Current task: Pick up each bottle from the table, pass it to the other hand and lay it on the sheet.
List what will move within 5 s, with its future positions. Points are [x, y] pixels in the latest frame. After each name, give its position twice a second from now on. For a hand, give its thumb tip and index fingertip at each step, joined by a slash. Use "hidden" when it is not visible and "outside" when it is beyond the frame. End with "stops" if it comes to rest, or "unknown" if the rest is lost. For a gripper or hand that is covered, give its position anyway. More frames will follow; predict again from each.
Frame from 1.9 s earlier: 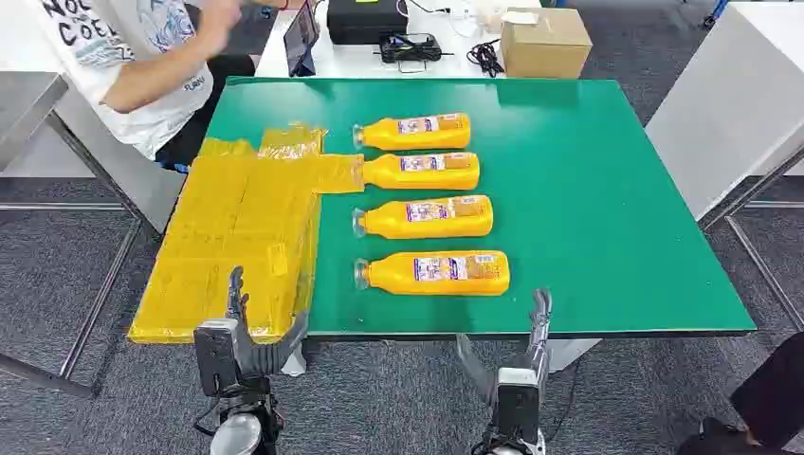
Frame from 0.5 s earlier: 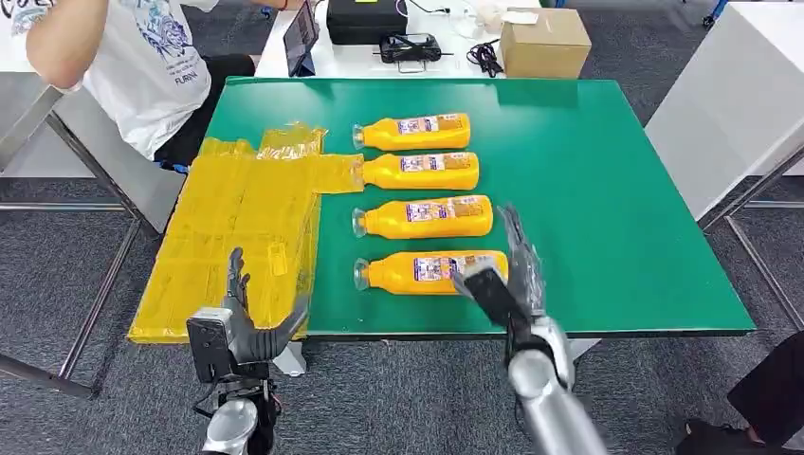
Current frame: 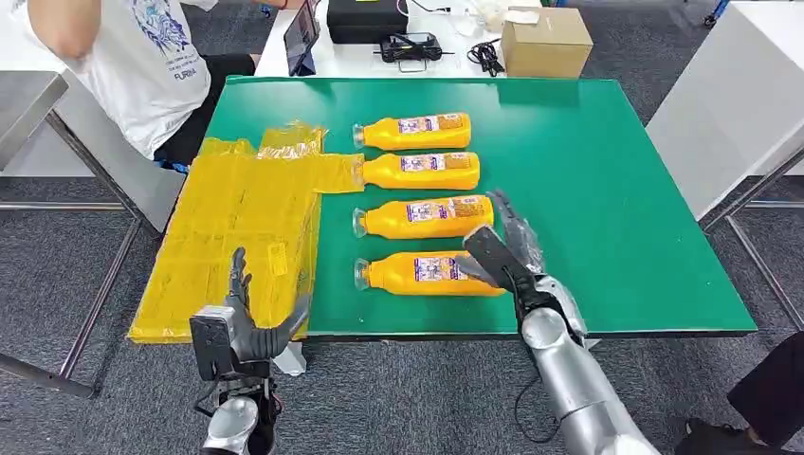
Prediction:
left robot hand: [305, 298]/[241, 249] [313, 292]/[250, 243] [322, 290]/[261, 240] [319, 290]/[261, 244] [321, 292]/[263, 245] [322, 293]/[264, 246] [326, 296]/[270, 247] [332, 299]/[276, 248] [336, 303]/[281, 251] stops
right robot hand: [457, 260]/[492, 192] [426, 261]/[436, 192] [413, 277]/[406, 206] [457, 298]/[442, 225] [463, 307]/[448, 235] [469, 316]/[455, 246] [472, 315]/[460, 243] [472, 316]/[461, 246] [470, 314]/[463, 246] [468, 306]/[462, 238] [461, 309]/[455, 242]
human hand on the left: outside [175, 1]/[185, 10] [205, 85]/[214, 99] [206, 127]/[211, 141] stops

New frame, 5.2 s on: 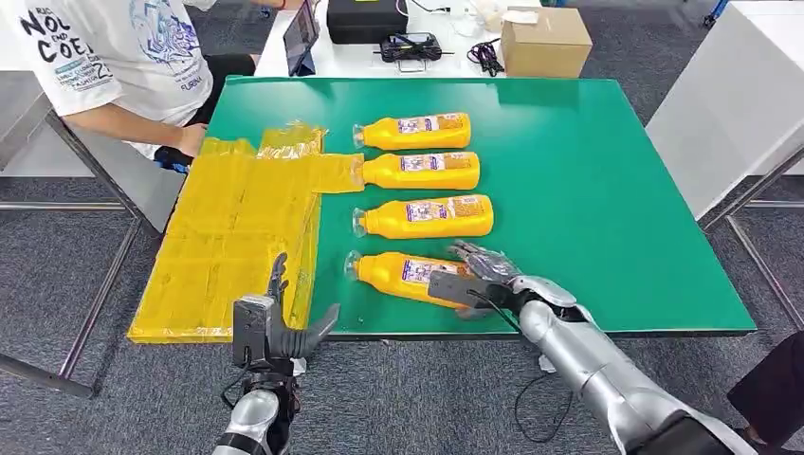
orange juice bottle: [425, 278] [425, 271] [427, 249] [437, 241] [452, 246] [466, 250] [439, 262] [386, 280] [342, 298] [333, 308] [332, 312]
orange juice bottle: [426, 217] [426, 217] [426, 217] [426, 217] [426, 217] [426, 217] [426, 217] [435, 227] [453, 257] [463, 283] [459, 276]
left robot hand: [337, 305]/[284, 254] [337, 305]/[283, 255] [336, 305]/[282, 257] [331, 306]/[281, 255] [324, 308]/[280, 251] [317, 309]/[279, 248] [321, 308]/[283, 245] [329, 309]/[291, 246] [339, 315]/[300, 252] [343, 323]/[305, 256] [346, 326]/[312, 256]
right robot hand: [457, 313]/[452, 246] [457, 307]/[445, 251] [459, 288]/[454, 235] [459, 287]/[470, 234] [457, 299]/[488, 244] [455, 312]/[505, 254] [432, 322]/[477, 263] [391, 339]/[425, 277] [357, 357]/[384, 294] [348, 365]/[374, 305] [344, 368]/[366, 302]
human hand on the left: [206, 127]/[211, 141] [206, 127]/[211, 141] [206, 127]/[211, 141] [206, 127]/[211, 141] [205, 126]/[210, 141] [205, 126]/[210, 141] [311, 171]/[317, 193] [389, 207]/[396, 229] [409, 235]/[419, 257] [415, 260]/[428, 283] [408, 261]/[426, 274]

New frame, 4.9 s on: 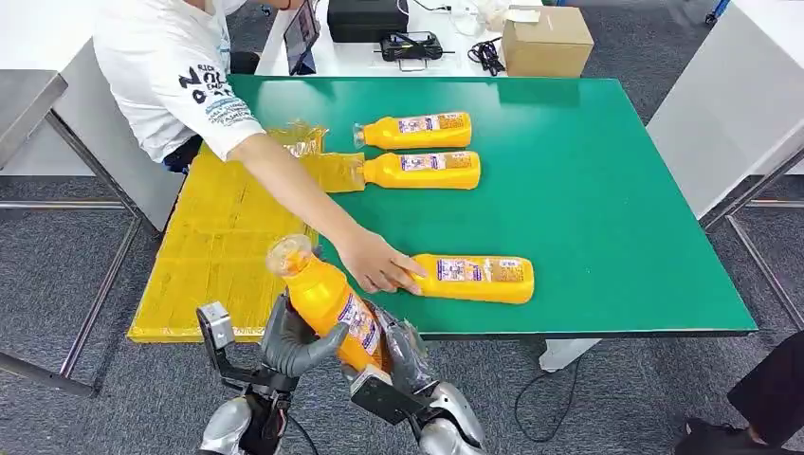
orange juice bottle: [334, 310] [322, 318] [312, 317] [307, 320] [296, 304] [252, 265] [251, 211] [249, 207] [231, 213] [210, 223] [209, 238]
left robot hand: [345, 326]/[310, 255] [348, 329]/[317, 260] [339, 329]/[325, 274] [331, 328]/[318, 286] [331, 311]/[310, 292] [288, 273]/[255, 254] [270, 239]/[255, 188] [263, 239]/[258, 180] [246, 243]/[255, 192] [230, 253]/[245, 208] [231, 267]/[243, 219]
right robot hand: [347, 367]/[369, 302] [333, 371]/[353, 303] [331, 373]/[339, 299] [326, 373]/[328, 297] [333, 388]/[345, 297] [369, 342]/[391, 249] [432, 305]/[435, 200] [421, 296]/[418, 184] [379, 301]/[373, 196] [332, 321]/[343, 218] [314, 333]/[339, 225]
human hand on the left: [410, 261]/[427, 274] [402, 259]/[421, 273] [267, 88]/[269, 107] [206, 45]/[211, 56] [193, 40]/[199, 49] [192, 42]/[200, 52] [192, 47]/[200, 56] [192, 48]/[203, 58] stops
human hand on the right: outside outside outside outside outside outside outside [769, 331]/[760, 344] [768, 334]/[759, 348] [768, 341]/[759, 355] [766, 347]/[755, 362]

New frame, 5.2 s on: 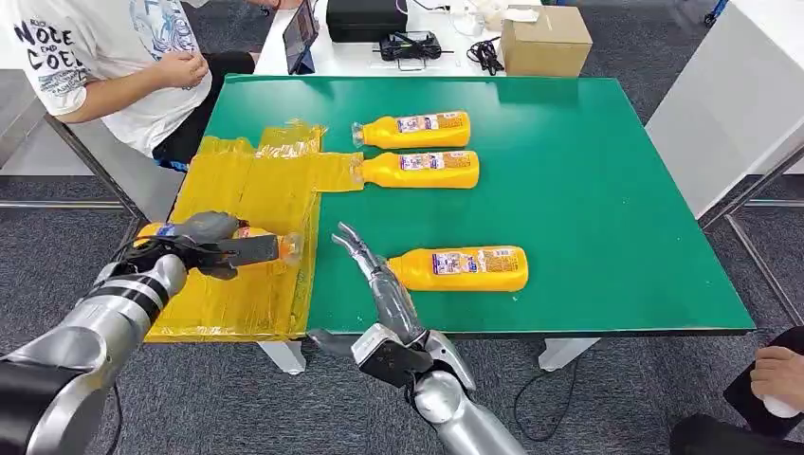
orange juice bottle: [211, 245] [217, 261] [219, 265] [220, 269] [219, 272] [222, 245] [231, 184] [239, 160] [247, 136] [250, 127] [250, 127]
left robot hand: [234, 273]/[245, 224] [237, 288]/[245, 238] [252, 291]/[254, 234] [261, 285]/[261, 232] [263, 245]/[248, 197] [231, 195]/[185, 149] [171, 188]/[116, 158] [225, 211]/[169, 177] [278, 235]/[221, 195] [303, 246]/[247, 202] [310, 251]/[256, 202]
right robot hand: [312, 334]/[338, 226] [312, 334]/[337, 227] [311, 335]/[334, 231] [310, 336]/[332, 233] [308, 336]/[330, 234] [328, 328]/[353, 233] [376, 306]/[405, 222] [396, 286]/[413, 208] [416, 266]/[420, 193] [437, 261]/[429, 192] [458, 265]/[439, 200]
human hand on the left: [193, 53]/[206, 62] [195, 53]/[207, 62] [182, 63]/[197, 69] [171, 112]/[183, 121] [166, 191]/[168, 215] [174, 198]/[167, 230] [188, 158]/[178, 178] [191, 121]/[189, 136] [194, 83]/[199, 95] [199, 71]/[208, 80] [206, 76]/[216, 85]
human hand on the right: [764, 349]/[752, 365] [766, 357]/[756, 371] [787, 357]/[778, 376] [799, 340]/[789, 358] [796, 314]/[785, 327] outside outside outside outside outside outside

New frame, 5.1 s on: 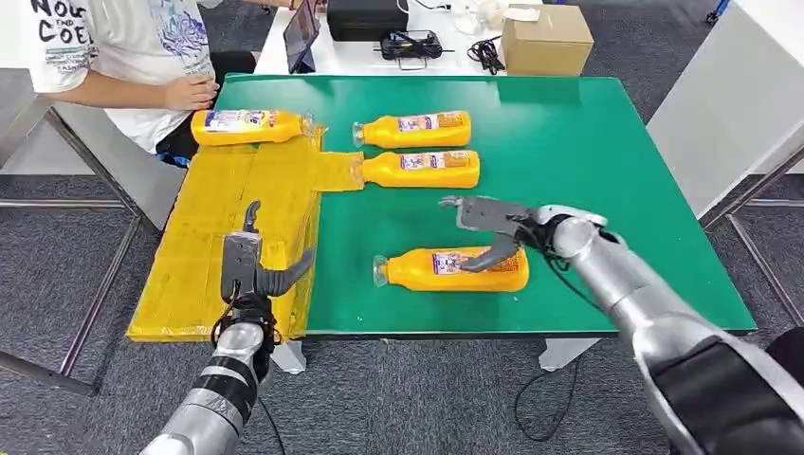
orange juice bottle: [454, 269] [454, 269] [454, 271] [454, 273] [455, 274] [457, 274] [460, 268] [462, 260] [463, 251] [425, 258] [361, 274]
left robot hand: [312, 251]/[258, 202] [315, 251]/[264, 202] [323, 255]/[272, 206] [328, 259]/[279, 209] [329, 260]/[280, 210] [328, 260]/[277, 211] [326, 262]/[280, 211] [328, 268]/[293, 214] [330, 275]/[306, 216] [336, 283]/[318, 220] [345, 291]/[329, 223]
right robot hand: [462, 266]/[441, 201] [489, 271]/[464, 207] [475, 293]/[451, 232] [468, 307]/[445, 246] [473, 304]/[452, 247] [479, 297]/[462, 246] [476, 294]/[471, 243] [468, 293]/[482, 244] [459, 292]/[493, 246] [424, 305]/[460, 255] [371, 326]/[398, 269]
human hand on the left: [207, 77]/[217, 85] [200, 78]/[207, 87] [201, 105]/[205, 119] [201, 121]/[203, 138] stops

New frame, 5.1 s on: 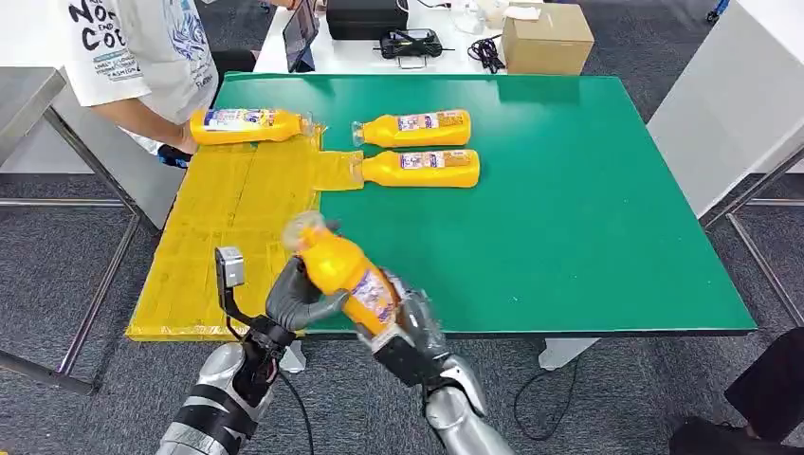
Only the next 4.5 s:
orange juice bottle: [348, 278] [338, 283] [327, 288] [307, 277] [283, 262] [260, 248] [227, 232] [193, 216] [182, 226] [187, 254]
orange juice bottle: [418, 171] [418, 171] [418, 171] [421, 171] [424, 172] [427, 172] [433, 213] [439, 254] [441, 271] [442, 271]
left robot hand: [347, 293]/[332, 224] [345, 295]/[332, 225] [343, 297]/[332, 227] [326, 280]/[312, 225] [306, 257]/[286, 223] [285, 234]/[261, 220] [260, 235]/[250, 206] [234, 236]/[239, 193] [221, 251]/[235, 204] [216, 276]/[236, 232]
right robot hand: [361, 331]/[386, 271] [349, 335]/[373, 277] [337, 340]/[361, 282] [334, 333]/[362, 270] [334, 324]/[366, 254] [334, 314]/[371, 238] [370, 301]/[390, 213] [405, 287]/[410, 188] [410, 285]/[413, 182] [394, 291]/[403, 189]
human hand on the left: [201, 121]/[203, 138] [201, 121]/[203, 138] [201, 121]/[203, 138] [258, 134]/[258, 152] [330, 151]/[326, 170] [402, 168]/[394, 187] [379, 101]/[379, 119] [356, 33]/[364, 50] [305, 16]/[315, 32] [234, 33]/[243, 48]

